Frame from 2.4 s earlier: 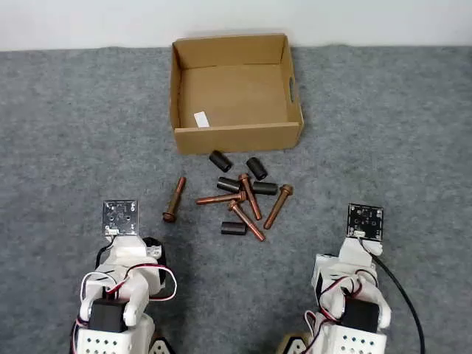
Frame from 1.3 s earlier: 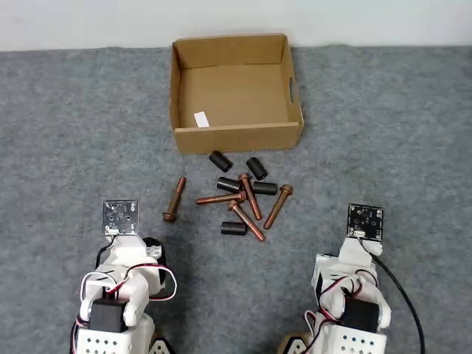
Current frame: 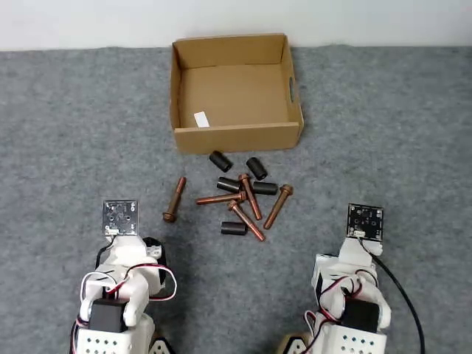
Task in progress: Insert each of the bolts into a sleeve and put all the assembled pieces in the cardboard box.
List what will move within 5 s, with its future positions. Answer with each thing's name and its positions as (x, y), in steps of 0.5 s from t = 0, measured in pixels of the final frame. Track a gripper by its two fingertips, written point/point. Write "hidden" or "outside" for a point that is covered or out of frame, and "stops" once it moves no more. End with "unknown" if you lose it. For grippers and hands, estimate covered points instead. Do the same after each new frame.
right gripper: (334, 257)/(328, 256) (332, 256)/(326, 256) (327, 239)/(321, 239) (314, 215)/(308, 217) (294, 196)/(288, 201) (278, 183)/(274, 196) (271, 179)/(267, 197) (267, 180)/(264, 196) (266, 180)/(264, 194) (284, 161)/(276, 175) (327, 188)/(315, 194)

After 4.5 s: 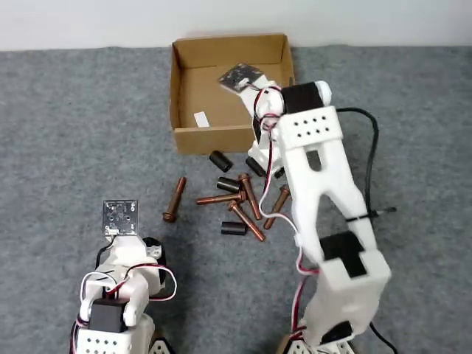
copper bolt: (222, 198) (222, 198) (222, 198) (222, 198) (222, 198) (222, 198) (223, 198) (224, 198) (232, 198) (257, 201) hidden
copper bolt: (251, 196) (251, 196) (251, 196) (251, 196) (251, 196) (251, 196) (252, 196) (253, 196) (262, 197) (295, 203) (305, 209)
copper bolt: (278, 206) (278, 206) (278, 206) (278, 206) (278, 206) (278, 206) (278, 206) (278, 206) (281, 208) (297, 218) (306, 227)
copper bolt: (246, 221) (246, 221) (246, 221) (246, 221) (246, 221) (246, 221) (246, 221) (246, 221) (249, 223) (261, 232) (259, 234)
left gripper: (147, 240)/(153, 241) (153, 240)/(159, 242) (161, 237)/(167, 238) (149, 212)/(155, 214) (162, 206)/(168, 210) (181, 195)/(185, 206) (197, 193)/(200, 206) (213, 191)/(215, 206) (234, 191)/(234, 207) (261, 195)/(259, 209) (266, 197)/(265, 209)
right gripper: (285, 160)/(277, 173) (330, 190)/(317, 195) (366, 215)/(351, 213) (382, 225)/(367, 221) (382, 226)/(367, 221) (382, 226)/(367, 221) (383, 228)/(368, 223) stops

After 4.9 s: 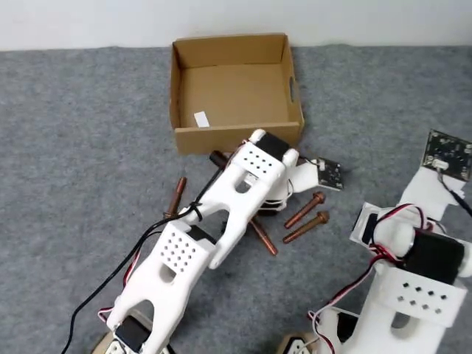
black sleeve: hidden hidden (389, 226) (377, 242) (337, 238) (277, 230) (247, 235) (242, 237) (242, 237) (242, 237) (250, 229)
copper bolt: hidden hidden hidden hidden (217, 199) (213, 188) (224, 197) (228, 203) (236, 219) (242, 230) (251, 223)
left gripper: (265, 198)/(264, 209) (269, 195)/(269, 207) (263, 185)/(266, 196) (237, 209)/(246, 217) (211, 192)/(226, 197) (198, 175)/(217, 179) (208, 183)/(227, 186) (212, 189)/(229, 192) (224, 206)/(240, 215) (232, 223)/(253, 240) (209, 215)/(234, 231)
right gripper: (385, 232)/(370, 226) (386, 225)/(371, 220) (394, 230)/(377, 222) (386, 246)/(367, 238) (346, 239)/(327, 236) (286, 227)/(268, 232) (257, 230)/(238, 238) (252, 230)/(233, 239) (251, 229)/(233, 240) (251, 229)/(234, 241) (260, 222)/(241, 231)

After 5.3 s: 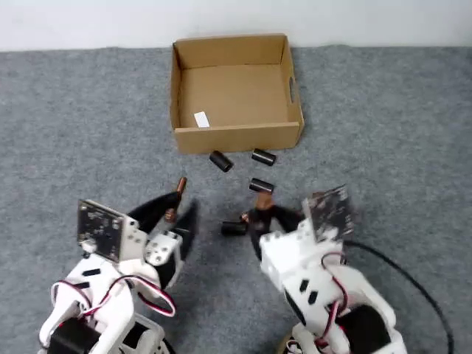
black sleeve: (262, 217) (267, 162) hidden hidden (259, 118) hidden hidden hidden hidden hidden (260, 119)
copper bolt: (263, 211) (266, 147) (259, 124) (254, 105) hidden hidden hidden (260, 119) (260, 119) hidden (260, 119)
left gripper: (179, 195)/(195, 201) (139, 201)/(146, 202) (132, 210)/(138, 211) (126, 218)/(133, 218) (126, 218)/(133, 218) (126, 218)/(133, 218) (126, 218)/(133, 218) (126, 218)/(133, 218) (128, 217)/(135, 218) (136, 216)/(143, 216) (171, 209)/(178, 211)
right gripper: (272, 211)/(253, 216) (274, 149)/(256, 149) (269, 129)/(253, 131) (265, 112)/(251, 116) (268, 111)/(250, 114) (273, 132)/(261, 146) (267, 165)/(259, 184) (264, 178)/(257, 195) (273, 173)/(266, 187) (309, 173)/(299, 181) (357, 205)/(343, 203)

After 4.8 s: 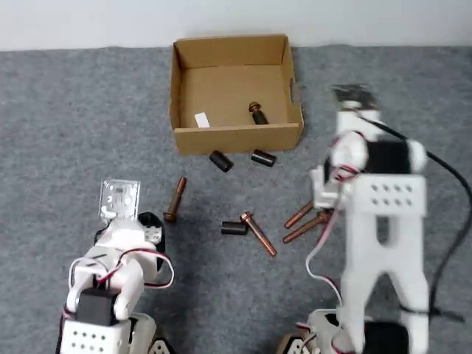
black sleeve: hidden hidden hidden hidden hidden hidden hidden hidden (319, 213) (289, 215) (251, 212)
copper bolt: (305, 209) (305, 209) (305, 209) (305, 209) (305, 209) (305, 209) hidden hidden (279, 167) (235, 180) (198, 184)
left gripper: (145, 214)/(152, 215) (209, 201)/(216, 204) (269, 192)/(277, 199) (297, 197)/(309, 208) (301, 201)/(312, 212) (308, 200)/(317, 210) (310, 188)/(319, 197) (295, 176)/(306, 186) (280, 164)/(293, 174) (228, 162)/(243, 175) (190, 173)/(205, 175)
right gripper: (345, 188)/(330, 188) (375, 230)/(362, 226) (398, 265)/(387, 257) (397, 269)/(385, 260) (397, 269)/(385, 260) (397, 269)/(385, 260) (387, 262)/(374, 254) (362, 243)/(348, 237) (337, 224)/(321, 221) (297, 219)/(280, 218) (261, 214)/(244, 221)

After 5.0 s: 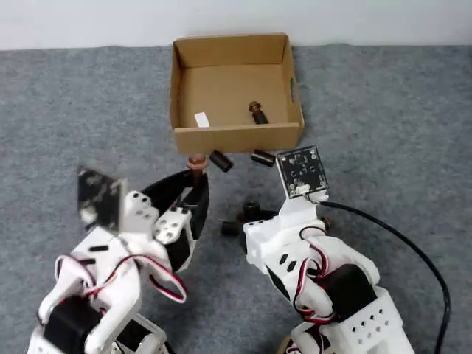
black sleeve: (251, 212) (243, 232) (225, 232) (215, 238) (216, 238) (234, 228) (251, 218) (268, 207) hidden hidden hidden
copper bolt: (198, 184) (190, 195) (189, 196) (196, 198) (201, 207) (224, 206) (247, 205) (269, 204) (261, 168) (253, 133) (248, 112)
left gripper: (190, 173)/(205, 175) (178, 185)/(195, 185) (176, 187)/(193, 186) (184, 188)/(200, 187) (188, 201)/(206, 201) (174, 202)/(188, 202) (159, 202)/(169, 203) (145, 203)/(151, 204) (147, 207)/(153, 209) (149, 212)/(155, 213) (150, 215)/(156, 216)
right gripper: (261, 214)/(244, 221) (253, 229)/(235, 237) (235, 226)/(217, 237) (222, 228)/(205, 242) (223, 227)/(207, 243) (242, 218)/(224, 229) (260, 208)/(242, 216) (279, 199)/(259, 202) (270, 168)/(252, 171) (261, 136)/(246, 140) (256, 117)/(242, 121)

